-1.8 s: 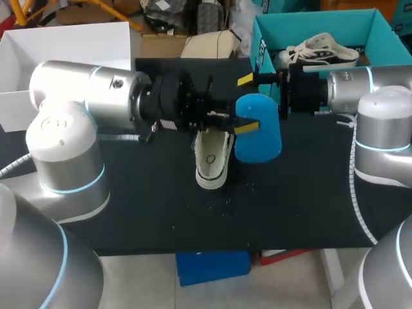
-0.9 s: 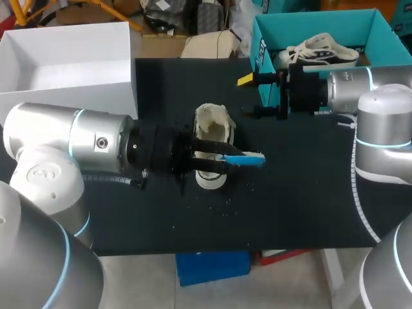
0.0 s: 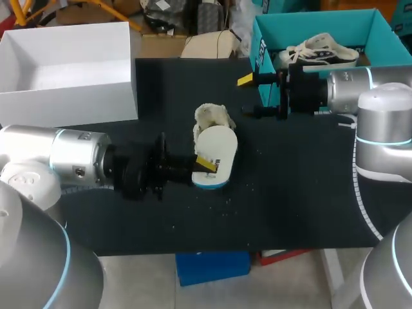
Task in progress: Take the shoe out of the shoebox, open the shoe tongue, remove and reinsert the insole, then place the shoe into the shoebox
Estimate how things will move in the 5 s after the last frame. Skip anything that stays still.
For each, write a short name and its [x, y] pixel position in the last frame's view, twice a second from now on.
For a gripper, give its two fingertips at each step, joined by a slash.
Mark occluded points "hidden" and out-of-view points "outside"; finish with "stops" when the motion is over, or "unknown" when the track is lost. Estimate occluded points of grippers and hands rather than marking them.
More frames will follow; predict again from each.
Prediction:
white and blue insole: [215, 157] [209, 147] [202, 136] [201, 124] [207, 114] [210, 112] stops
robot's left gripper: [215, 170]/[215, 173] [212, 170]/[212, 173] [202, 166]/[202, 168] [205, 148]/[205, 149] [211, 136]/[211, 138] [213, 135]/[213, 136] [213, 134]/[213, 136] [213, 134]/[213, 136] [200, 127]/[197, 136] [189, 112]/[172, 128] [204, 112]/[175, 120]
robot's right gripper: [237, 84]/[239, 109] [237, 84]/[239, 109] [237, 84]/[239, 109] [237, 84]/[239, 109] [237, 84]/[239, 109] [230, 86]/[232, 109] [210, 97]/[212, 111] [208, 108]/[209, 113] stops

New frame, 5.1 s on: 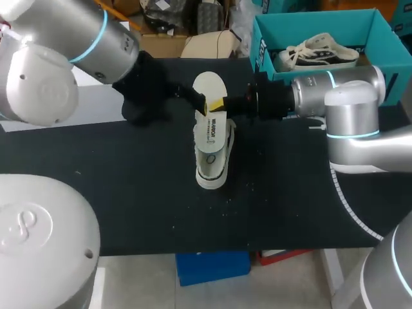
robot's left gripper: [205, 113]/[175, 119] [216, 104]/[180, 109] [223, 110]/[185, 115] [228, 108]/[191, 111] [226, 86]/[191, 88] [224, 77]/[190, 78] [223, 75]/[190, 75] [228, 82]/[195, 83] [227, 105]/[191, 106] [229, 122]/[192, 122] [216, 122]/[181, 126]

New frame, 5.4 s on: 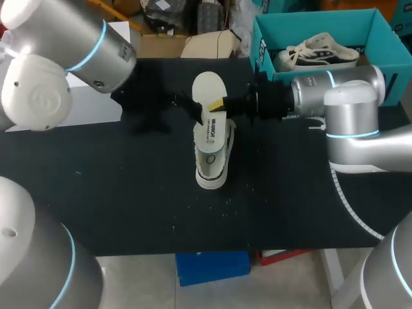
white and blue insole: [210, 112] [210, 112] [210, 112] [210, 112] [210, 112] [210, 112] [209, 113] [197, 128] [188, 138] [188, 141] [191, 147]
robot's left gripper: [203, 123]/[173, 131] [193, 120]/[170, 135] [183, 116]/[173, 138] [182, 115]/[182, 135] [203, 114]/[204, 127] [212, 117]/[212, 123] [214, 118]/[214, 119] [198, 129]/[197, 131] [191, 144]/[190, 146] stops
robot's right gripper: [208, 109]/[208, 111] [208, 109]/[208, 111] [208, 109]/[208, 111] [208, 109]/[208, 111] [208, 109]/[208, 111] [208, 109]/[208, 111] [208, 106]/[209, 113] [223, 105]/[231, 125] [231, 109]/[248, 125] [232, 114]/[253, 125] [250, 141]/[275, 138]

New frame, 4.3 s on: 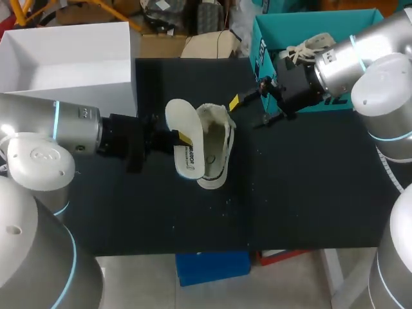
white and blue insole: [186, 138] [190, 145] [193, 151] [198, 157] [202, 160] [207, 164] [212, 155] [213, 153] [214, 151] [215, 148] [216, 147]
robot's left gripper: [191, 144]/[190, 146] [191, 144]/[190, 145] [191, 143]/[190, 145] [200, 165]/[199, 167] [199, 178]/[197, 180] [209, 170]/[207, 171] [216, 156]/[214, 157] [217, 148]/[212, 154] [218, 149]/[208, 158] [211, 156]/[209, 158] [212, 156]/[211, 157]
robot's right gripper: [230, 109]/[248, 125] [242, 129]/[267, 131] [260, 146]/[285, 144] stops

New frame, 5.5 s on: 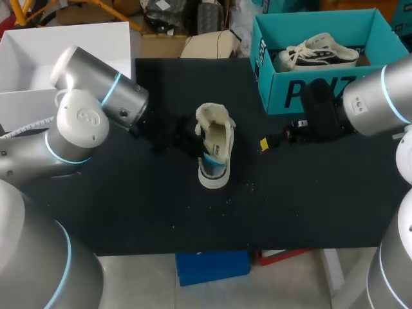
robot's left gripper: [210, 153]/[209, 155] [212, 154]/[211, 155] [215, 163]/[214, 164] [217, 147]/[201, 155] [207, 160]/[207, 160] [210, 168]/[210, 168] [221, 162]/[221, 162] [207, 108]/[207, 108] [212, 97]/[212, 97] [221, 110]/[221, 110] [221, 133]/[221, 133]

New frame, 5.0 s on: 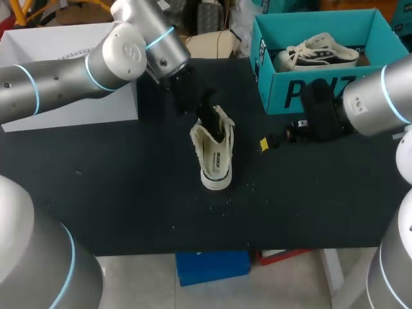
white and blue insole: [216, 149] [216, 149] [216, 149] [216, 149] [216, 149] [216, 149] [216, 149] [215, 149] [217, 127] [216, 108] [213, 103]
black and white canvas shoe: [216, 147] [216, 147] [216, 147] [216, 147] [216, 147] [216, 147] [216, 147] [216, 147] [217, 124] [216, 105] [213, 99]
robot's left gripper: [221, 133]/[221, 133] [223, 116]/[223, 116] [209, 120]/[209, 120] [213, 130]/[213, 130] [204, 126]/[191, 127] [203, 139]/[189, 140] [205, 147]/[190, 149] [203, 149]/[198, 149] [206, 130]/[205, 131] [201, 102]/[200, 102] [200, 91]/[199, 91]

